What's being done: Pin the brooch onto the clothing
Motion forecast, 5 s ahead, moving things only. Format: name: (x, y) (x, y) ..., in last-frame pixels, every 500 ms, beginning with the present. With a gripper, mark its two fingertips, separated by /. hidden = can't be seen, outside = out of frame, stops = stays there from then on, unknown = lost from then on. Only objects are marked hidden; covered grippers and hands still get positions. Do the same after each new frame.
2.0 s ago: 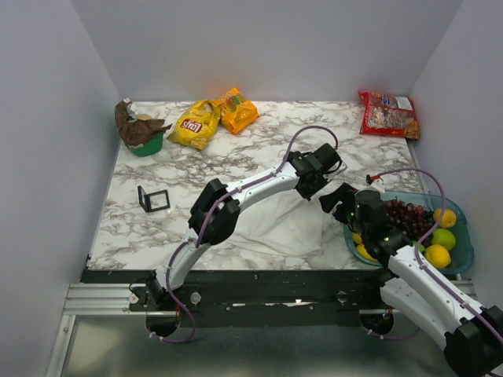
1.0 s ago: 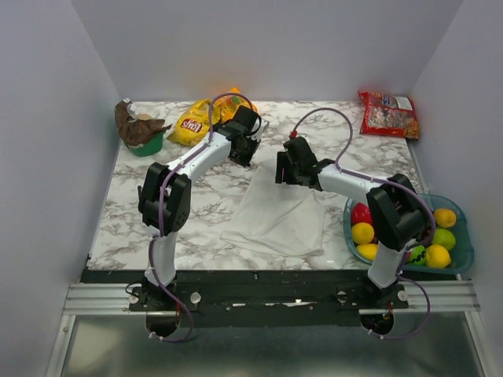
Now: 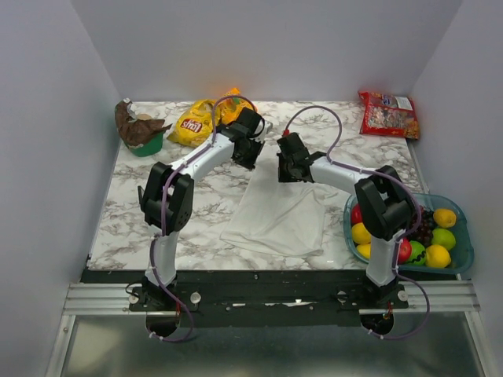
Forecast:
robot's left gripper: (252, 169)/(252, 169) (263, 181)/(263, 181) (267, 184)/(267, 184) (267, 184)/(267, 184) (268, 184)/(268, 184) (270, 183)/(270, 183) (271, 183)/(271, 183) (273, 183)/(273, 183) (275, 184)/(275, 184) (277, 177)/(277, 177) (269, 178)/(269, 178)
robot's right gripper: (281, 179)/(281, 179) (273, 178)/(273, 178) (271, 180)/(271, 180) (270, 181)/(270, 181) (270, 183)/(270, 183) (268, 183)/(280, 184) (272, 189)/(284, 189) (280, 193)/(280, 193) (279, 192)/(279, 192) (279, 192)/(279, 192) (281, 184)/(295, 185)

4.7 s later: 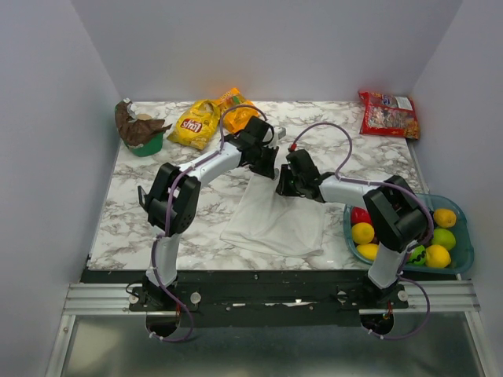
white camisole top: (280, 208) (280, 208) (280, 208) (280, 208) (281, 210) (282, 212) (284, 215) (284, 218) stops
robot's left gripper: (274, 177)/(274, 177) (269, 180)/(269, 180) (269, 185)/(269, 185) (272, 185)/(272, 185) (277, 188)/(277, 188) (293, 181)/(293, 181) (300, 184)/(300, 184) (297, 188)/(297, 188) (290, 190)/(290, 190) stops
robot's right gripper: (277, 191)/(282, 191) (294, 191)/(310, 192) (309, 191)/(326, 192) (313, 199)/(329, 200) (314, 203)/(330, 204) (314, 207)/(330, 209) (314, 209)/(330, 211) (310, 209)/(327, 211) (300, 206)/(318, 205) (290, 206)/(306, 199) (291, 202)/(298, 199)

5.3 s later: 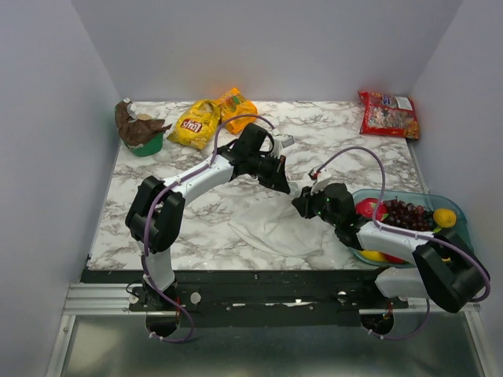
robot's left gripper: (290, 191)/(290, 191) (286, 189)/(286, 189) (282, 194)/(282, 194) stops
robot's right gripper: (292, 201)/(296, 199) (289, 199)/(305, 192) (290, 202)/(306, 193) (287, 201)/(301, 190) (285, 200)/(296, 190) (285, 197)/(293, 190) (283, 197)/(287, 192) stops

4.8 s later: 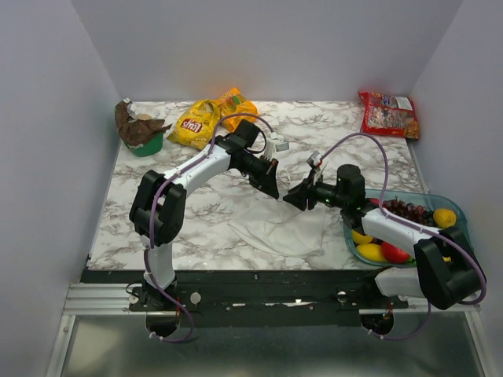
robot's left gripper: (279, 197)/(279, 197) (279, 197)/(279, 197) (280, 199)/(280, 199) (281, 200)/(281, 200) (281, 201)/(281, 201) (281, 199)/(281, 199) (282, 197)/(282, 197) (272, 188)/(286, 197) (235, 200)/(255, 208) (223, 212)/(242, 217) (228, 215)/(242, 219)
robot's right gripper: (284, 198)/(288, 192) (284, 198)/(287, 193) (284, 198)/(287, 193) (283, 199)/(286, 195) (283, 199)/(286, 195) (284, 196)/(287, 193) (286, 194)/(291, 190) (295, 194)/(308, 188) (303, 221)/(320, 220) (304, 241)/(322, 241) (310, 245)/(325, 246)

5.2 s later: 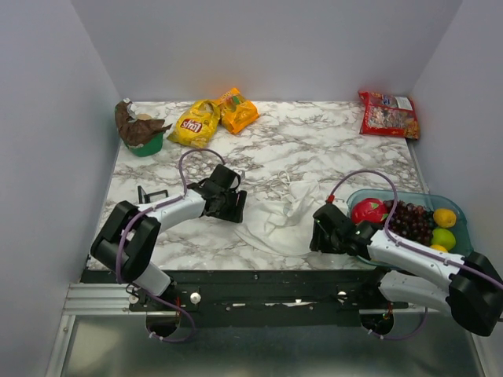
white camisole top: (282, 220) (282, 220) (283, 220) (278, 197) (272, 175) (275, 136) (278, 109) (273, 149) (268, 185) (268, 189) (268, 189)
robot's left gripper: (228, 217)/(242, 220) (230, 221)/(239, 223) (240, 223)/(240, 223) (238, 164)/(238, 164) (215, 118)/(215, 118) (225, 108)/(225, 108) (224, 78)/(224, 78) (223, 199)/(223, 199) (219, 216)/(219, 216) (207, 212)/(227, 208) (187, 174)/(208, 171)
robot's right gripper: (311, 245)/(324, 247) (312, 246)/(322, 247) (314, 248)/(314, 248) (321, 195)/(321, 195) (347, 155)/(347, 155) (329, 126)/(329, 126) (325, 87)/(325, 87) (312, 201)/(312, 201) (315, 222)/(315, 222) (313, 225)/(326, 228) (317, 191)/(333, 194)

